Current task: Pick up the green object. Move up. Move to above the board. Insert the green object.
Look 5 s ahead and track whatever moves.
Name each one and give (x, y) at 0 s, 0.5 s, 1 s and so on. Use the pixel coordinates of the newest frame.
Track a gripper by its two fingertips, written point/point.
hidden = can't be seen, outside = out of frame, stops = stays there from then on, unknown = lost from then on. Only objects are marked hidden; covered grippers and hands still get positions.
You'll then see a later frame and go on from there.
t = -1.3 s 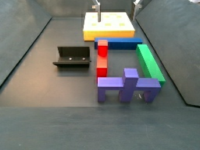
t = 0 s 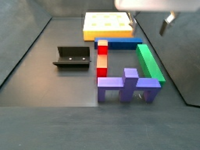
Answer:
green rectangular bar: (150, 65) (150, 65) (150, 65) (150, 65) (151, 66) (153, 67) (154, 68) (156, 67) (159, 58) (175, 25) hidden
gripper: (132, 33)/(160, 34) (133, 45)/(158, 46) (138, 56)/(162, 56) (136, 62)/(159, 62) (138, 62)/(162, 62) (145, 63)/(156, 63) (147, 64)/(157, 63) (149, 63)/(159, 62) (151, 53)/(162, 53) (165, 18)/(179, 18) outside

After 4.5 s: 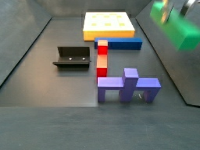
green rectangular bar: (175, 25) hidden hidden hidden hidden hidden hidden (112, 4) (114, 12) (115, 15) (115, 17)
gripper: (165, 18)/(179, 18) outside outside outside outside outside outside (108, 0)/(116, 0) (108, 9)/(116, 9) (110, 13)/(118, 13) (111, 15)/(118, 15)

